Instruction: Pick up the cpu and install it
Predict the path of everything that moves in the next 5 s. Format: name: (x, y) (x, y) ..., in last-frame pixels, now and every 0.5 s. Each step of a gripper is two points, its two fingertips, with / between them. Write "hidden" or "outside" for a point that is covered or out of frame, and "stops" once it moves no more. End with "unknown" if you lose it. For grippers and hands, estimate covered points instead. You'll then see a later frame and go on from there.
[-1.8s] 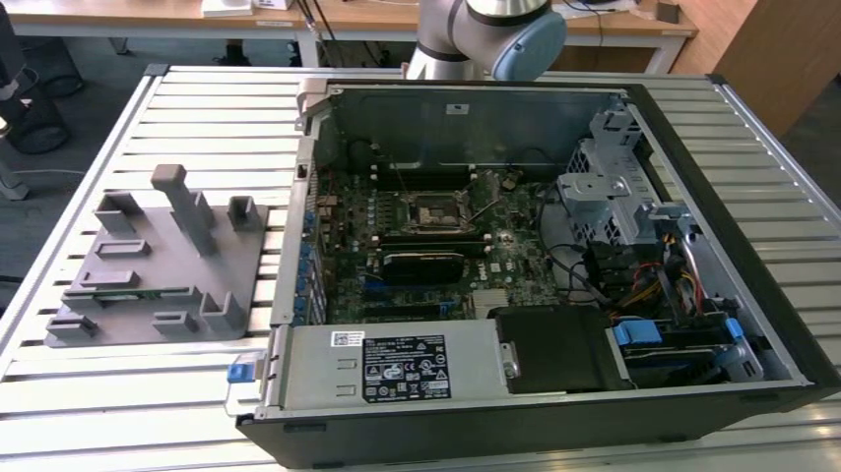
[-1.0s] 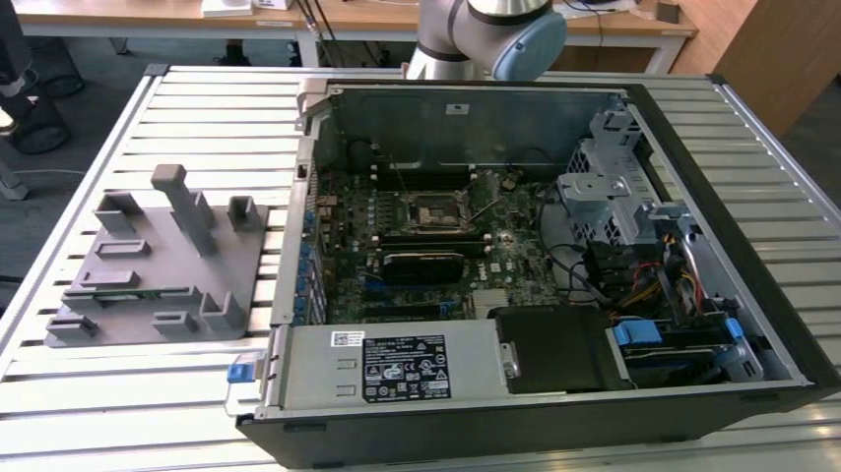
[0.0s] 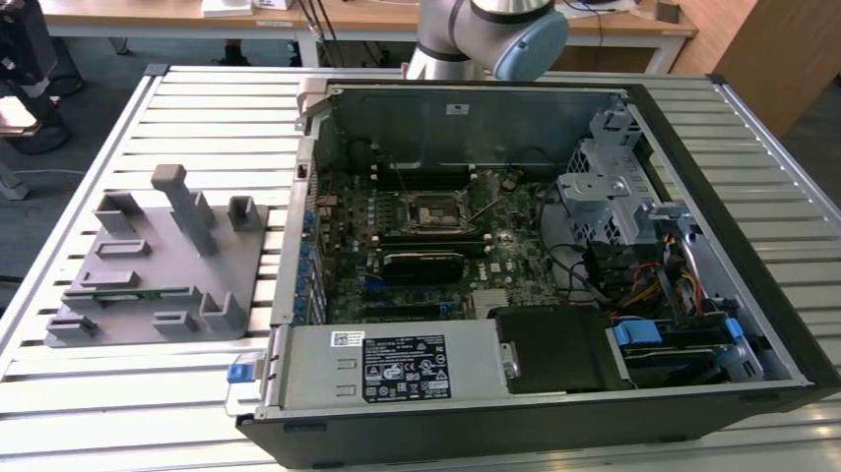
square silver CPU chip: (9, 115) (17, 116) (25, 117) (32, 119) (38, 120) (43, 122) (49, 122) (55, 123) (60, 123) (63, 125) (66, 125)
gripper: (55, 126)/(3, 125) (65, 127)/(12, 125) (72, 127)/(20, 126) (79, 127)/(27, 126) (84, 129)/(32, 128) (88, 130)/(37, 129) (94, 131)/(43, 130) (98, 131)/(48, 130) (103, 132)/(53, 131) stops

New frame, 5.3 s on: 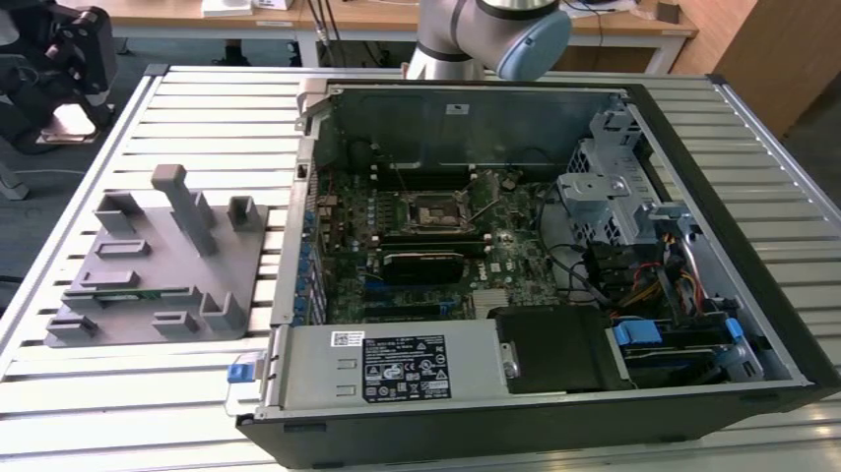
square silver CPU chip: (68, 125) (74, 125) (80, 125) (89, 125) (99, 126) (106, 126) (113, 126) (118, 126) (124, 126) (129, 127) (134, 127)
gripper: (111, 133)/(60, 132) (115, 134)/(65, 133) (121, 134)/(71, 133) (130, 135)/(80, 134) (139, 135)/(89, 135) (145, 136)/(96, 135) (152, 136)/(103, 135) (157, 136)/(108, 135) (162, 137)/(112, 136) (166, 137)/(117, 136) (170, 137)/(121, 137)

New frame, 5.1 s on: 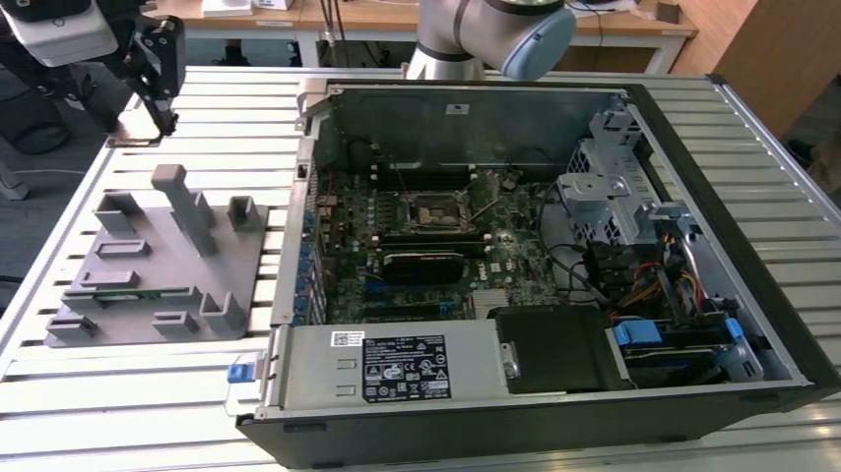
square silver CPU chip: (135, 127) (142, 127) (149, 127) (158, 127) (168, 128) (180, 129) (195, 130) (214, 131) (234, 131) (255, 132) (275, 132)
gripper: (171, 137)/(122, 137) (177, 138)/(128, 137) (183, 138)/(134, 137) (192, 138)/(143, 137) (201, 139)/(153, 138) (213, 139)/(165, 139) (228, 140)/(180, 139) (245, 141)/(198, 140) (264, 141)/(217, 140) (282, 142)/(236, 141) (302, 142)/(256, 142)

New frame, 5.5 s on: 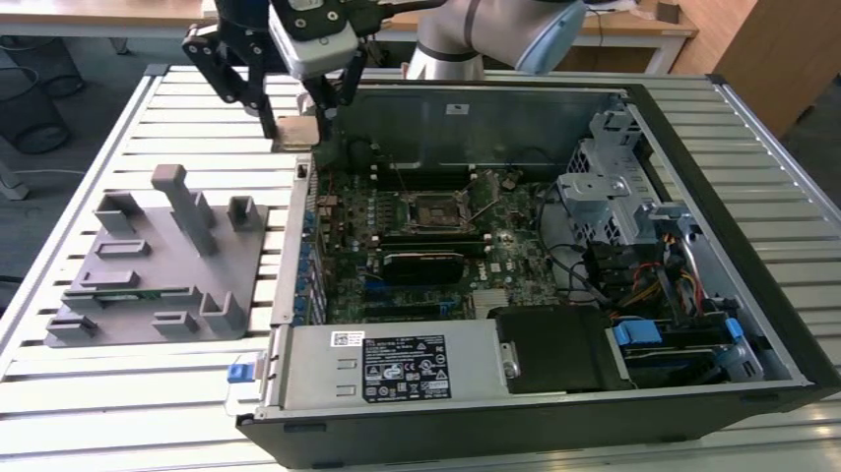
square silver CPU chip: (296, 132) (314, 132) (331, 132) (347, 130) (363, 127) (381, 124) (396, 123) (405, 123) (413, 123) (419, 123) (423, 123)
gripper: (322, 143)/(277, 142) (340, 143)/(295, 142) (355, 143)/(311, 142) (371, 140)/(327, 140) (385, 135)/(342, 134) (401, 132)/(359, 131) (417, 132)/(376, 131) (426, 131)/(385, 130) (433, 131)/(392, 130) (439, 131)/(398, 130) (443, 131)/(402, 130)

